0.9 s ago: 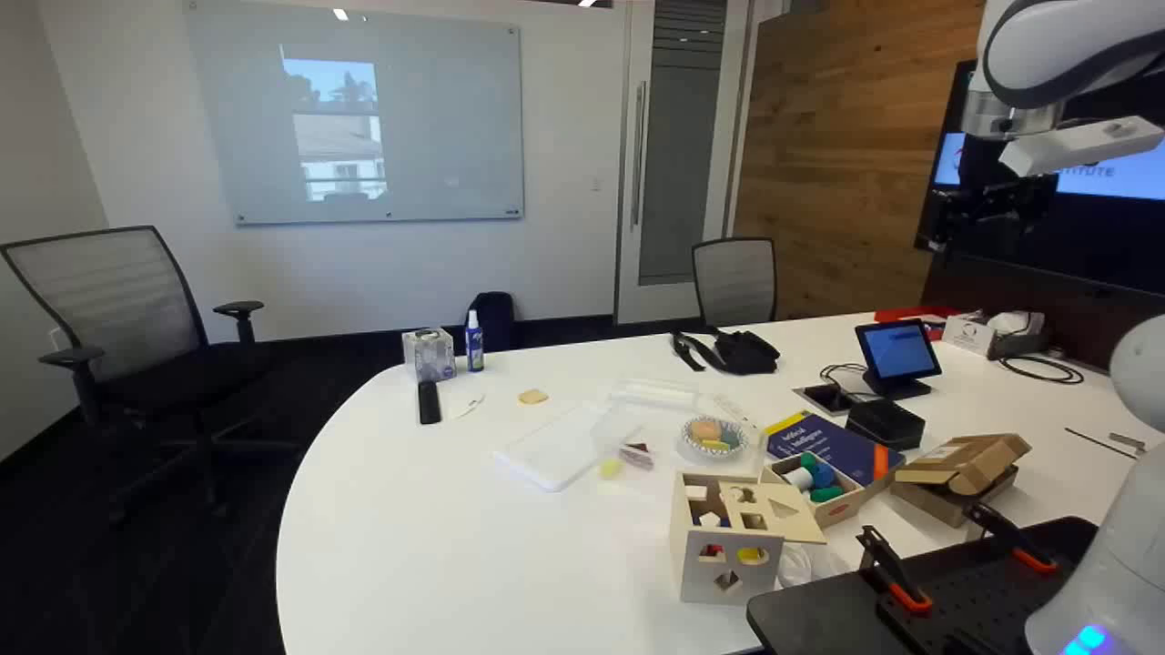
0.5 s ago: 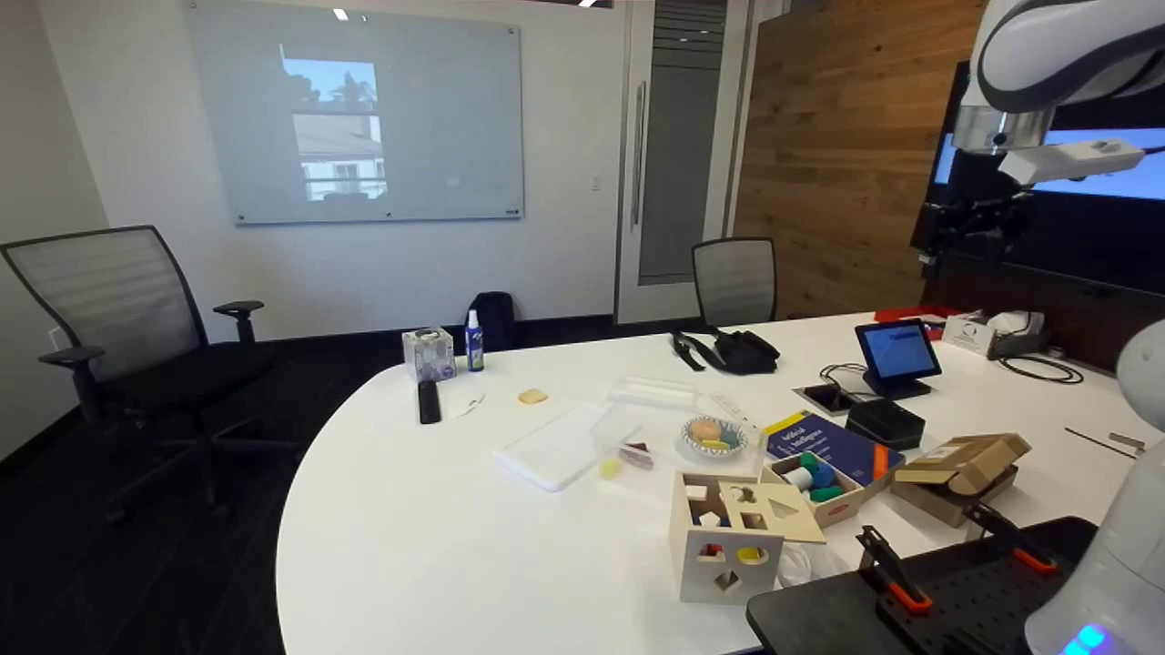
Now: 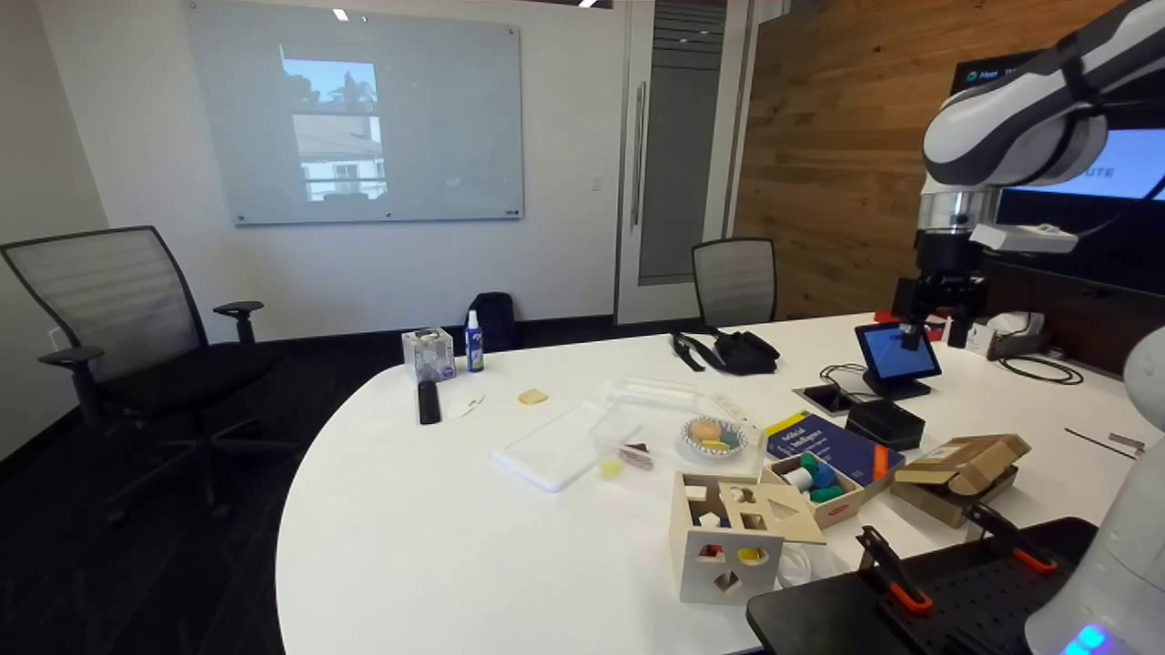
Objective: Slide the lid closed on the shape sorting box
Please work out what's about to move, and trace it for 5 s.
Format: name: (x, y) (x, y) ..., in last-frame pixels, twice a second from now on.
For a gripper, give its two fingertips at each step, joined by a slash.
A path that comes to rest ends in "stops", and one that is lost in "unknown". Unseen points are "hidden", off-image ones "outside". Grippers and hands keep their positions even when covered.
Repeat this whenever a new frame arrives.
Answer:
wooden lid with shape cutouts: (768, 509) (768, 509) (768, 509) (768, 509) (768, 509) (761, 511) (741, 509) (726, 508) (717, 508) stops
gripper: (950, 345)/(909, 348) (912, 420)/(874, 421) (888, 466)/(852, 470) (859, 497)/(824, 501) (856, 507)/(820, 510) (846, 519)/(811, 524) (824, 516)/(792, 521) (811, 517)/(780, 523) (798, 516)/(768, 523) (796, 515)/(766, 522) (812, 482)/(784, 482)

